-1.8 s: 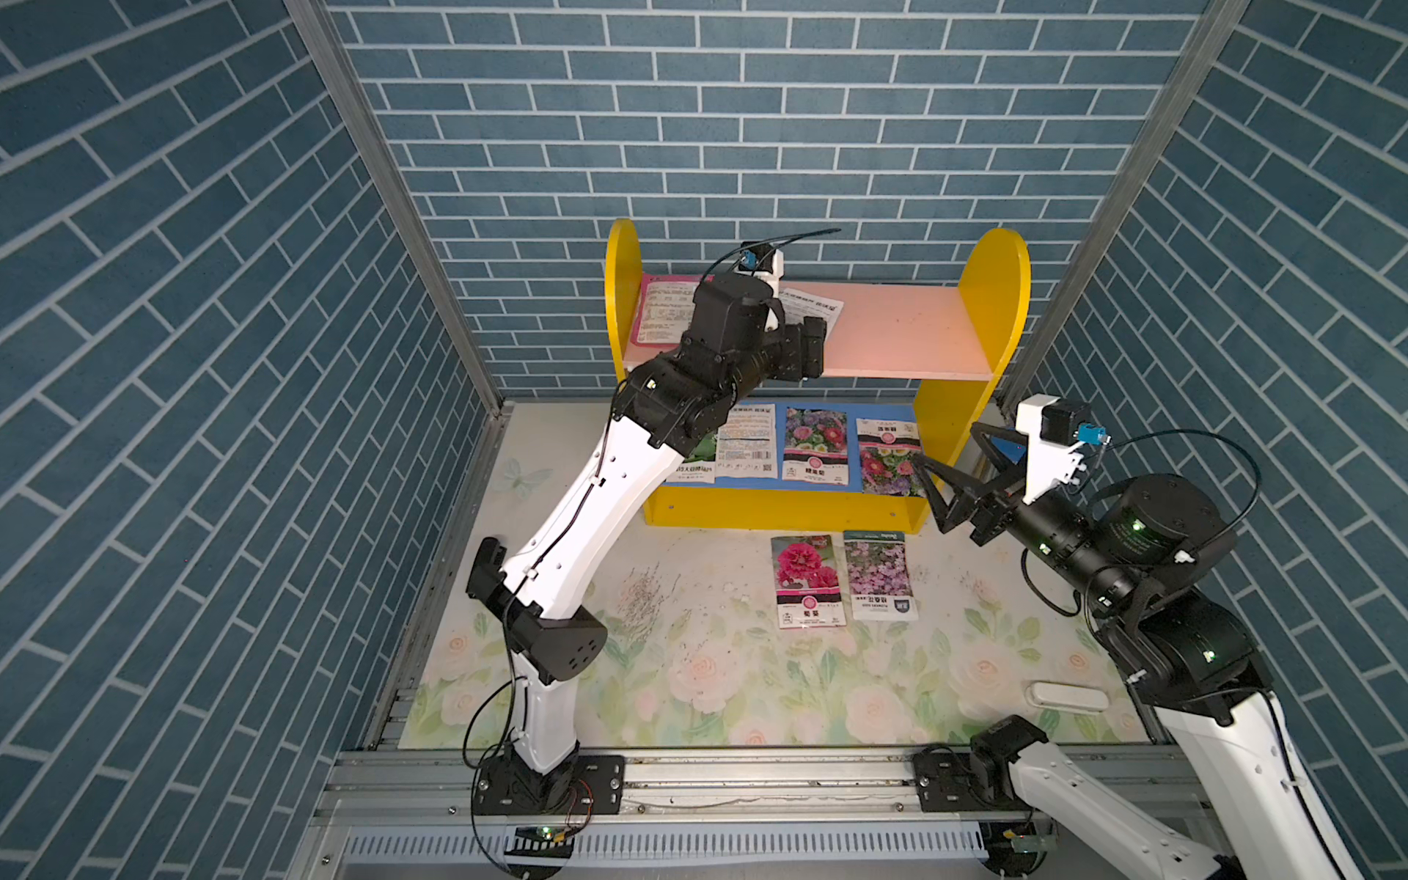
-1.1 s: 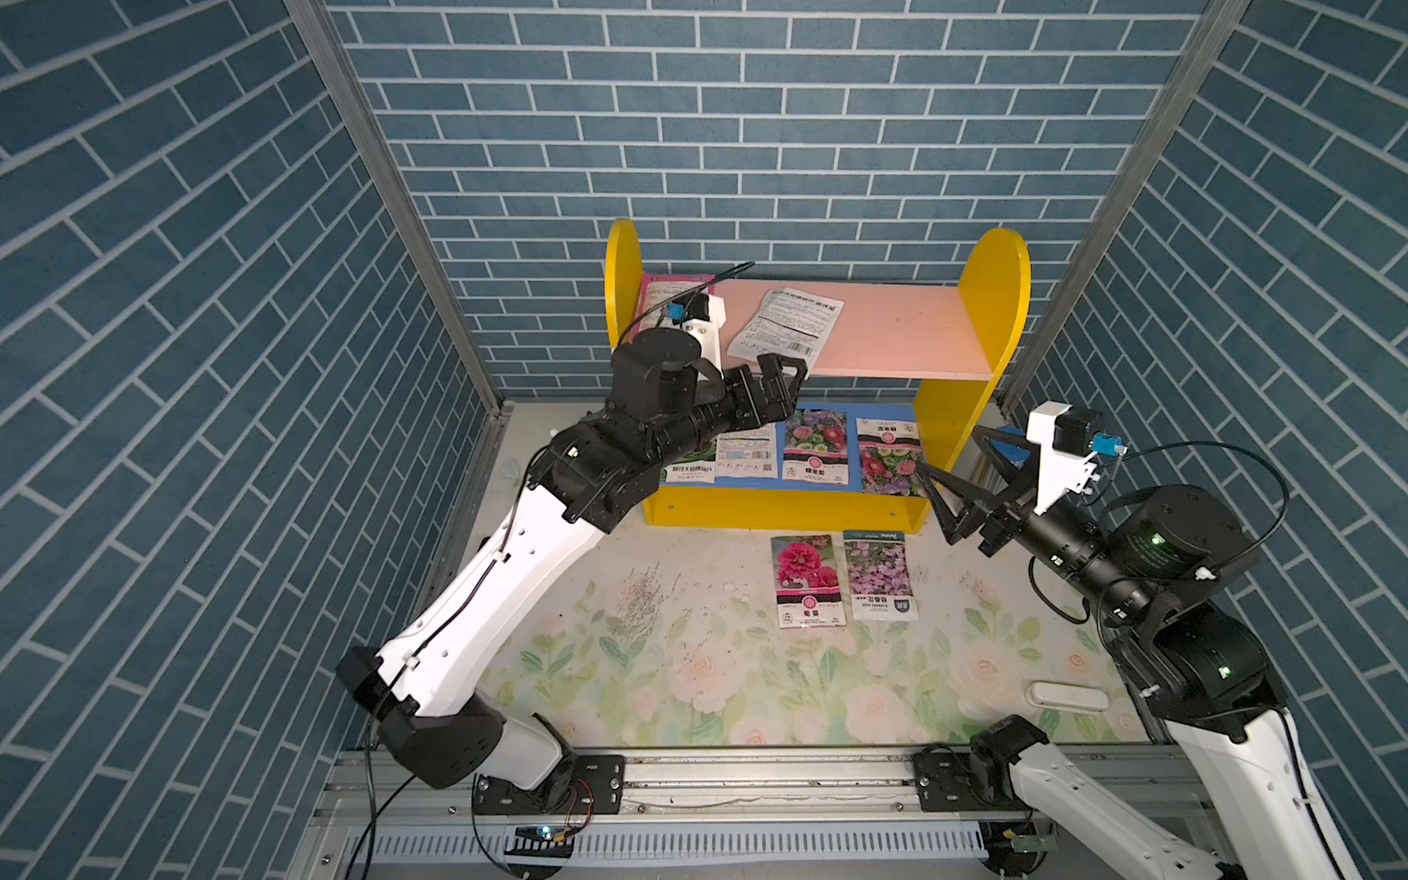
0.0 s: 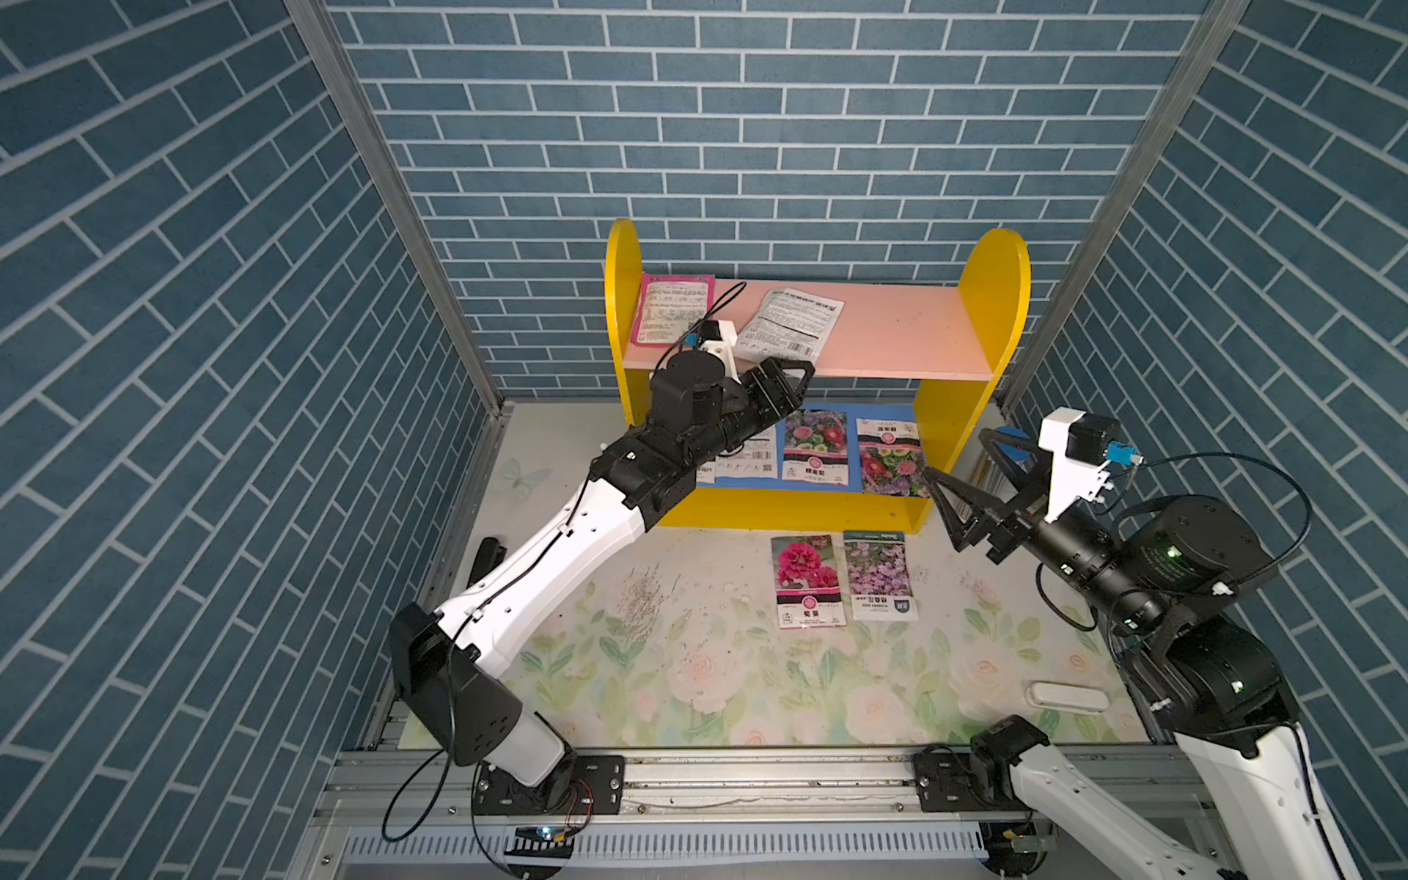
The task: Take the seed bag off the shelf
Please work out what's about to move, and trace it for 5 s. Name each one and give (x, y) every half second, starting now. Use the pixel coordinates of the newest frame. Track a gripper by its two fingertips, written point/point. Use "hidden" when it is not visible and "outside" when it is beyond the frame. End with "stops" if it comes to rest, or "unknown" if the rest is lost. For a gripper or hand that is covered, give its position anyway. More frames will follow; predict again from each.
white seed bag with printed text: (788, 328) (788, 328) (807, 306) (802, 323) (812, 328) (835, 337) (854, 341) (851, 371) (834, 428) (817, 485) (776, 542)
robot's left gripper: (780, 386)/(810, 366) (787, 376)/(807, 359) (800, 374)/(803, 370) (796, 365)/(797, 364) (791, 388)/(792, 388) (832, 430)/(834, 432) (838, 435)/(840, 436) (829, 430)/(844, 441) (763, 426)/(820, 452) (698, 460)/(761, 488) (663, 503)/(727, 528)
robot's right gripper: (924, 468)/(978, 433) (924, 467)/(979, 432) (925, 467)/(980, 432) (912, 475)/(961, 444) (869, 451)/(885, 434) (867, 414)/(863, 396) (878, 388)/(874, 378) (877, 379)/(877, 378) (889, 412)/(889, 411) (839, 500)/(839, 500) (792, 554)/(793, 554)

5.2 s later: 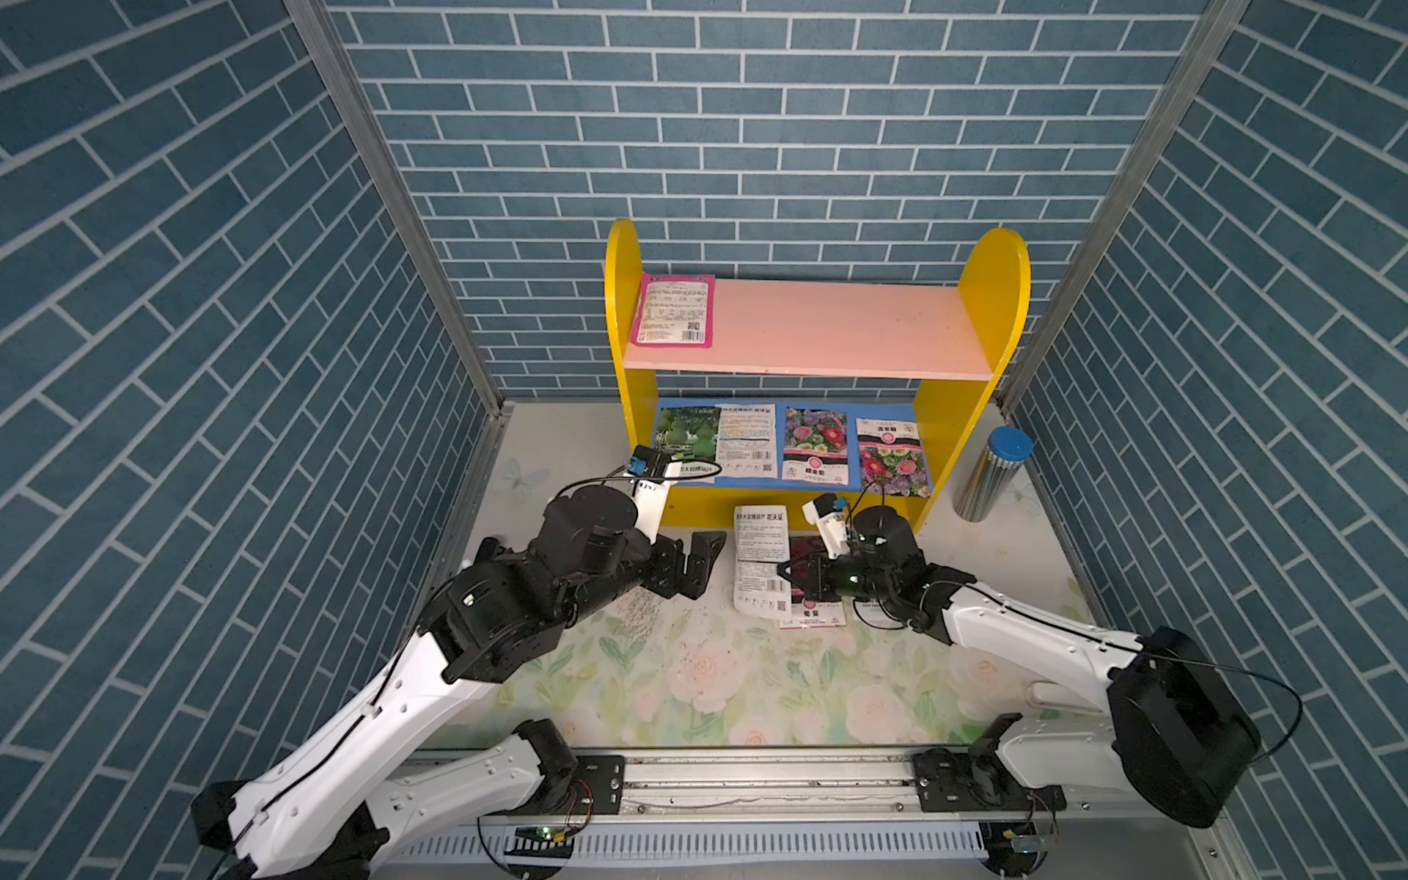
white seed bag with printed text: (761, 561) (739, 565) (737, 574) stops
robot's left gripper: (661, 513)/(724, 539) (667, 519)/(728, 547) (677, 520)/(737, 548) (683, 523)/(741, 551) (683, 523)/(741, 551) (687, 513)/(747, 539) (719, 420)/(786, 446) (710, 321)/(785, 336) (671, 299)/(740, 306) (663, 306)/(729, 310) (669, 312)/(734, 316)
robot's right gripper: (778, 570)/(779, 570) (757, 572)/(758, 572) (757, 581)/(758, 581) (752, 582)/(755, 582) (755, 581)/(770, 580) (758, 550)/(782, 540) (797, 508)/(832, 470) (839, 474)/(887, 433) (867, 462)/(920, 420) stops

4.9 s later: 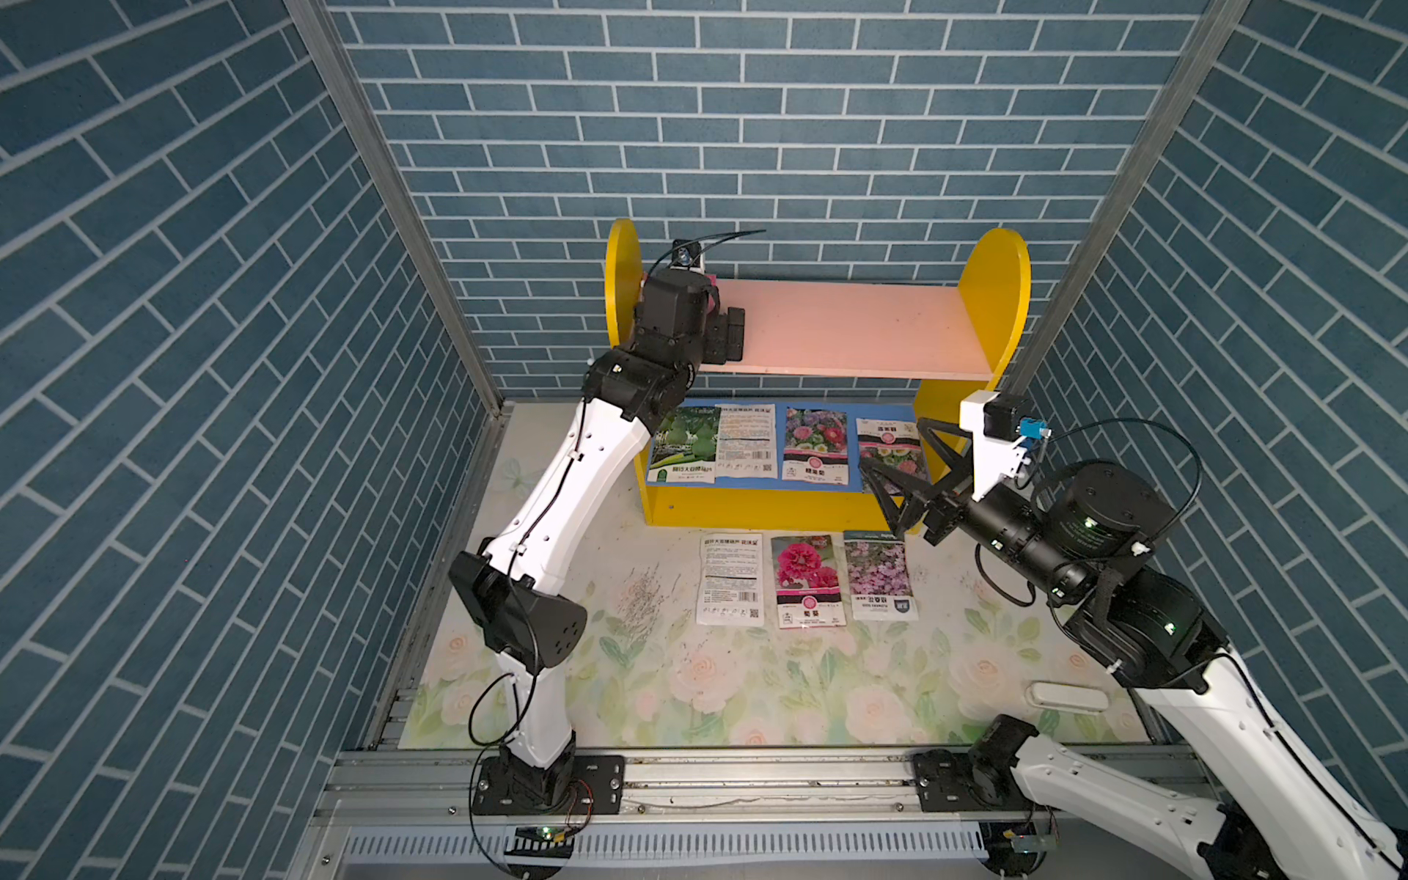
pink-bordered seed bag: hidden (704, 323) (726, 339) (720, 339) (719, 339) (719, 339) (719, 339) (721, 325) (727, 335) (735, 352) (766, 372)
robot's left gripper: (665, 311)/(730, 315) (687, 326)/(751, 328) (707, 329)/(770, 327) (675, 306)/(742, 297) (677, 400)/(728, 384) (692, 392)/(728, 371) (700, 379)/(724, 361) (710, 369)/(716, 364) (709, 383)/(711, 382) (712, 425)/(713, 426) (737, 442)/(739, 443)
robot's right gripper: (862, 461)/(917, 423) (861, 464)/(917, 426) (864, 464)/(919, 426) (870, 473)/(924, 433) (867, 482)/(916, 438) (866, 483)/(914, 438) (866, 482)/(914, 438) (863, 482)/(911, 438) (827, 484)/(862, 453) (790, 444)/(800, 416) (806, 418)/(802, 396)

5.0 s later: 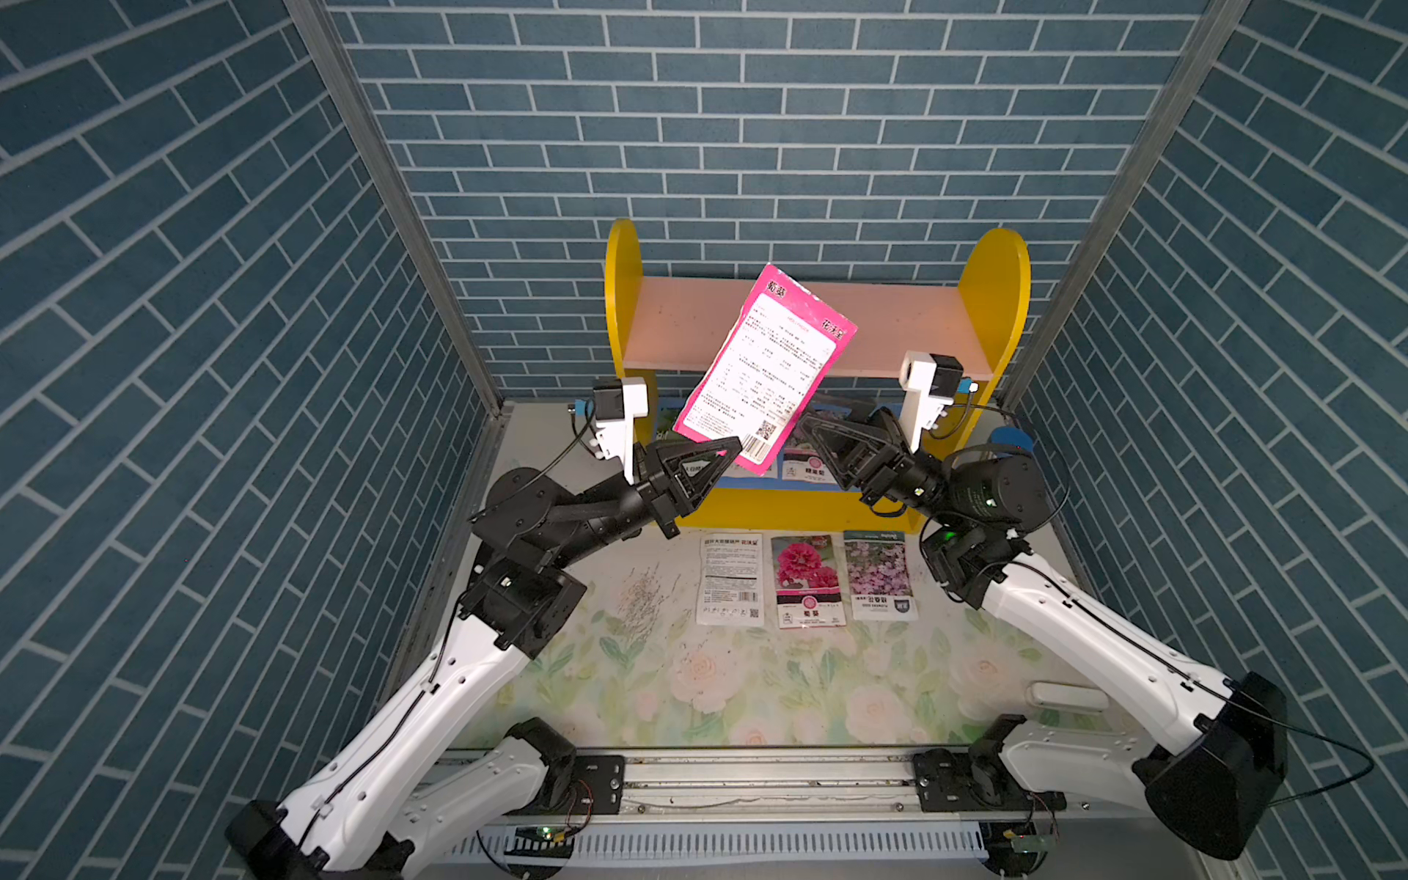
pink-bordered seed bag: (766, 372) (780, 374) (779, 380) (762, 423) (713, 501) (658, 557) (654, 570) stops
robot's left gripper: (737, 442)/(739, 443) (744, 442)/(745, 443) (724, 418)/(755, 439) (663, 452)/(721, 474) (611, 496)/(677, 511) (590, 513)/(658, 526) (596, 521)/(663, 534) (607, 525)/(672, 538) (613, 522)/(677, 535) stops
robot's right gripper: (806, 418)/(802, 396) (808, 403)/(806, 395) (801, 397)/(801, 396) (787, 431)/(787, 430) (726, 505)/(727, 504) (670, 554)/(671, 554) (663, 567)/(664, 567) (675, 575)/(676, 575) (676, 569)/(680, 570) (671, 562)/(683, 563) (687, 561)/(706, 560)

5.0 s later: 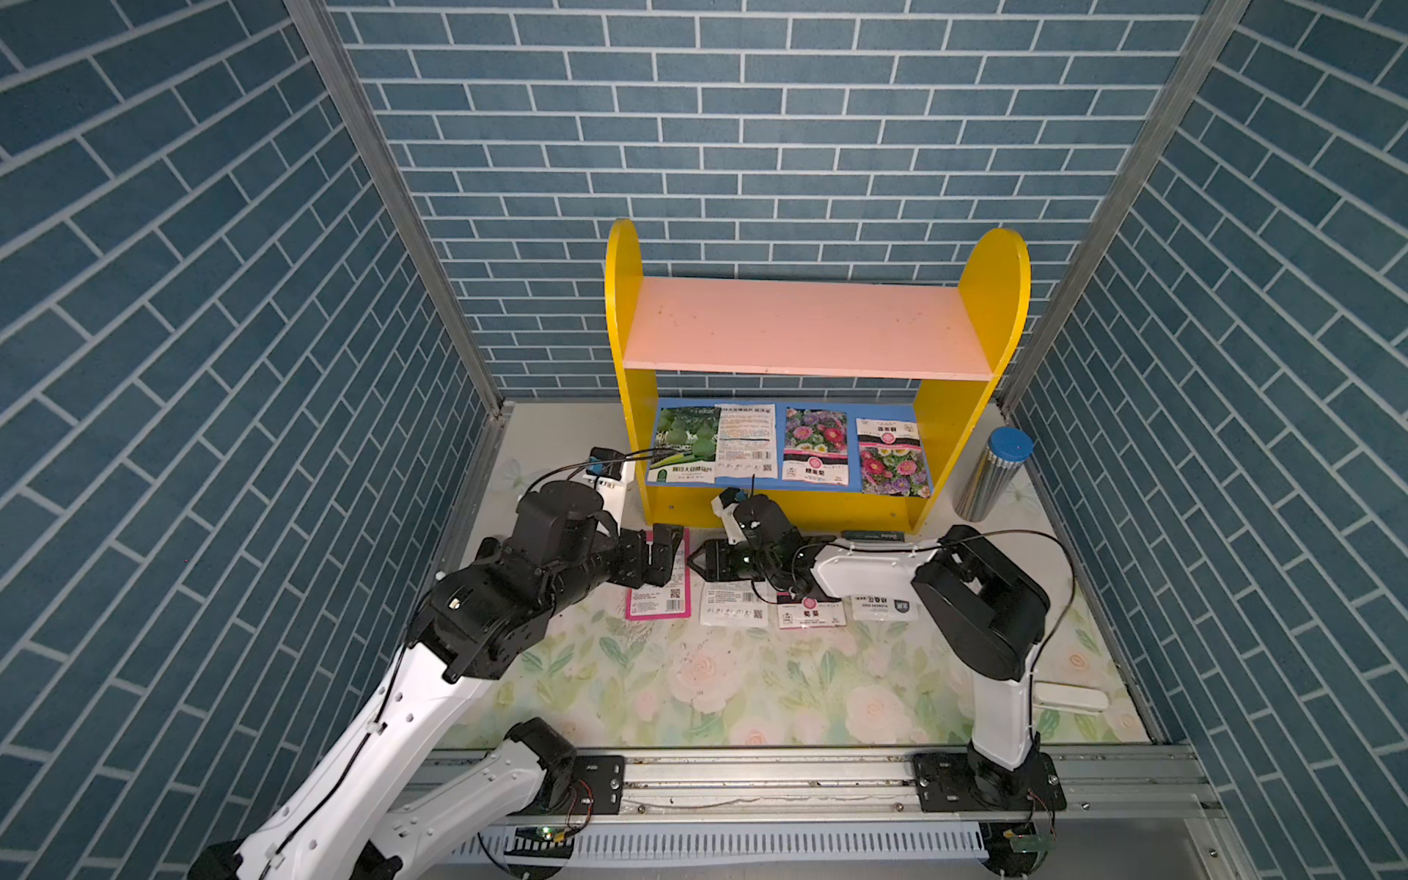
robot's left gripper: (618, 519)/(682, 532) (645, 505)/(704, 515) (678, 491)/(732, 502) (720, 500)/(768, 521) (735, 510)/(783, 535) stops
robot's right gripper: (687, 561)/(706, 560) (714, 543)/(750, 524) (810, 501)/(865, 490) (854, 477)/(900, 475) (871, 474)/(906, 475) (863, 479)/(896, 480) (854, 482)/(885, 484) (870, 463)/(903, 465) (873, 471)/(908, 473) (870, 476)/(905, 478) (862, 479)/(897, 483)

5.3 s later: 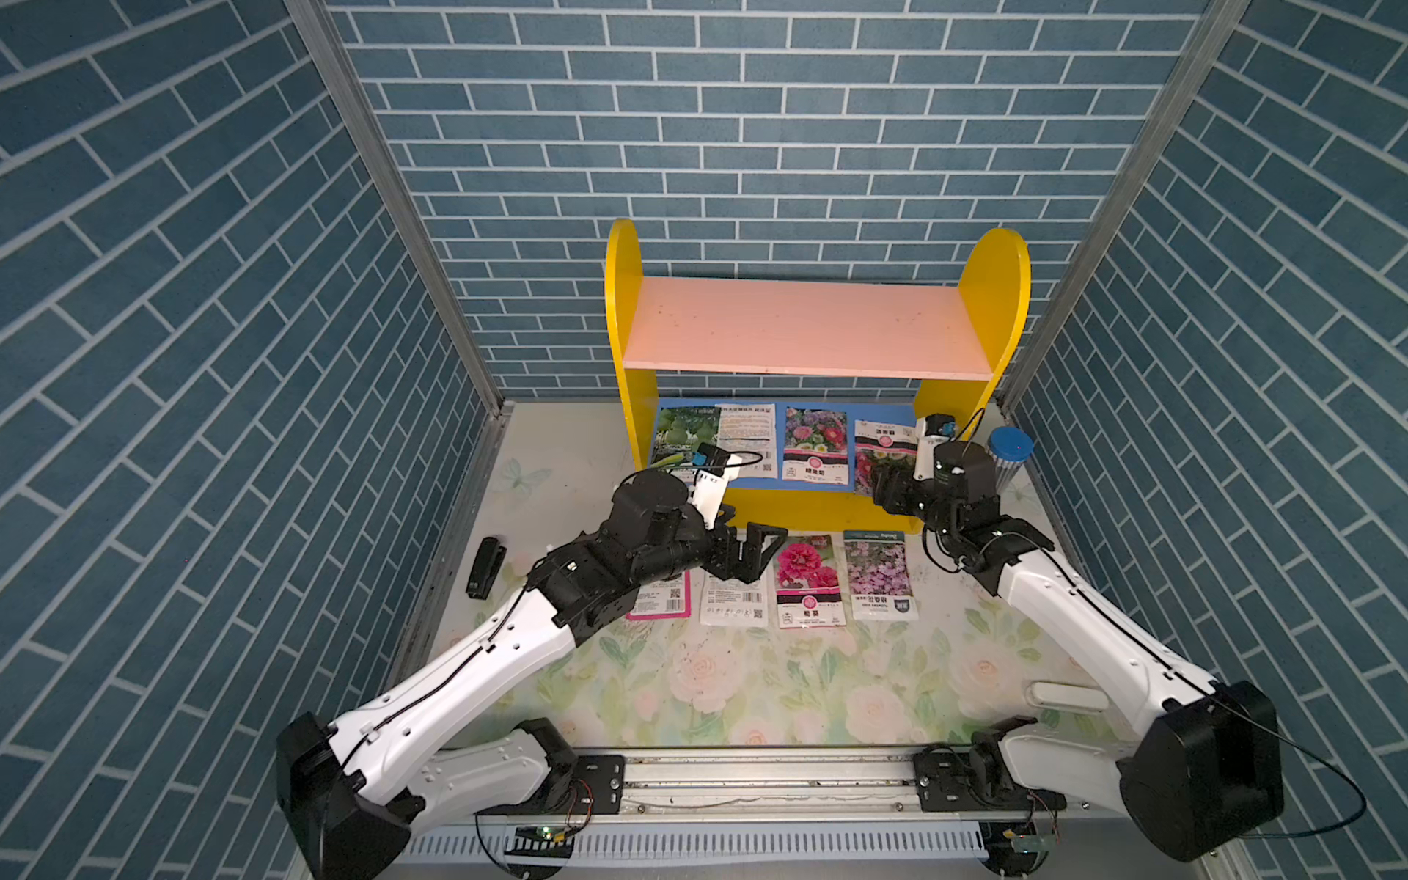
seed bag with multicolored flowers: (887, 460) (887, 460) (887, 460) (887, 460) (889, 458) (897, 460) (890, 468) (876, 481) stops
robot's left gripper: (736, 511)/(786, 535) (737, 512)/(787, 537) (738, 513)/(787, 537) (738, 513)/(787, 537) (739, 513)/(788, 537) (757, 526)/(799, 545) (793, 521)/(819, 529) (828, 506)/(844, 511) (838, 503)/(849, 505) (834, 505)/(850, 507) (846, 505)/(851, 506)
robot's right gripper: (873, 468)/(910, 473) (905, 488)/(936, 499) (899, 493)/(922, 507) (901, 487)/(917, 499) (907, 492)/(913, 497) (917, 497)/(918, 498) (918, 511)/(919, 512) (910, 531)/(911, 530) stops

